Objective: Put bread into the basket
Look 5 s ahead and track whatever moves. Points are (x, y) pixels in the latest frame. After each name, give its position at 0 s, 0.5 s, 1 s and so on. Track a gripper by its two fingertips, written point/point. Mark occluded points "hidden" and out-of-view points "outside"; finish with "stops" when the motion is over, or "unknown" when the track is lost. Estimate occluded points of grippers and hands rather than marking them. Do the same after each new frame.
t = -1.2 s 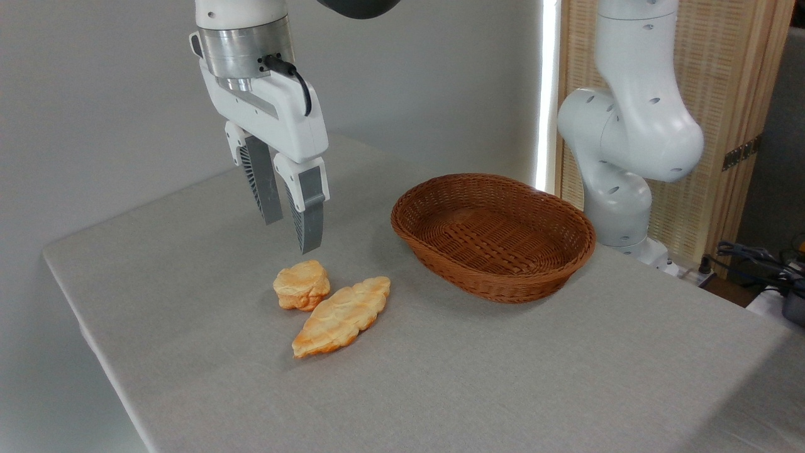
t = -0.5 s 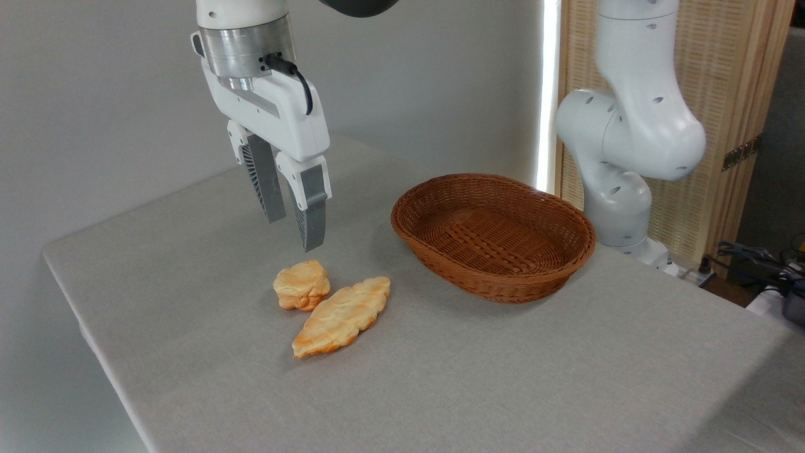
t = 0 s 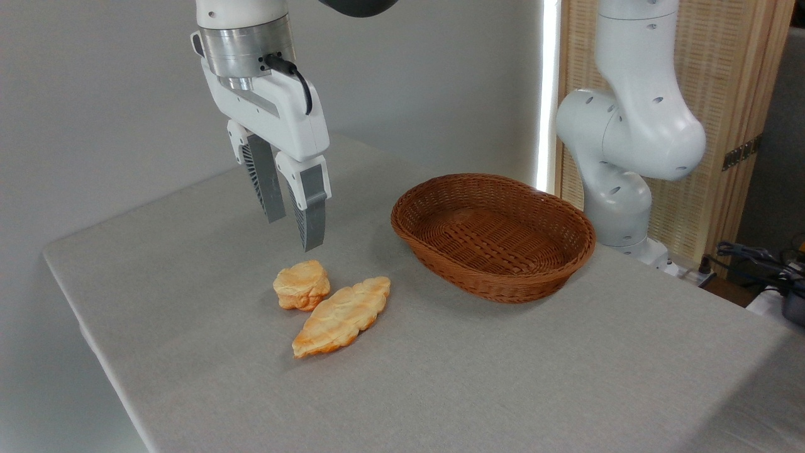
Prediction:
robot gripper: (312, 248)/(275, 220) (312, 248)/(275, 220) (312, 248)/(275, 220) (312, 248)/(275, 220) (305, 249)/(271, 220) (299, 250)/(266, 220) (292, 250)/(262, 220) (299, 266)/(271, 237) (307, 281)/(281, 255) (314, 297)/(291, 272) (311, 294)/(293, 276)

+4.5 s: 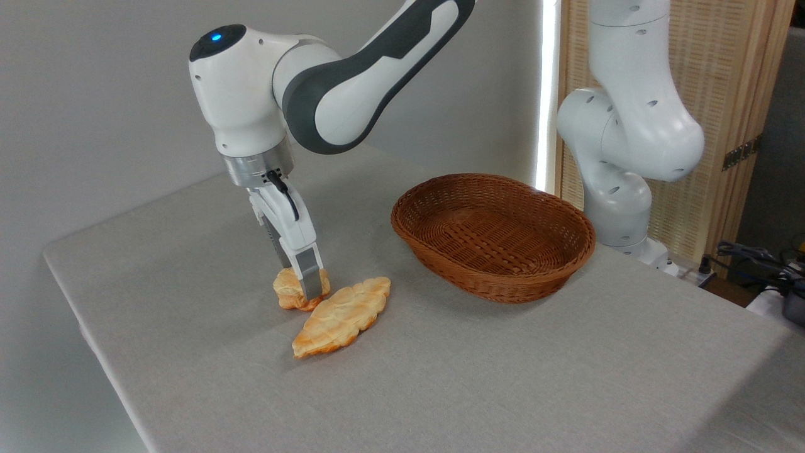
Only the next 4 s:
round bread roll: (302, 286) (301, 286) (297, 278) (313, 244) (362, 215) (423, 199) (434, 202) (452, 213) (447, 219)
robot gripper: (314, 297)/(291, 272) (311, 294)/(293, 276) (304, 286)/(289, 271) (321, 251)/(304, 236) (371, 220)/(352, 207) (433, 200)/(411, 191) (445, 205)/(421, 196) (452, 210)/(420, 194) (422, 209)/(387, 188)

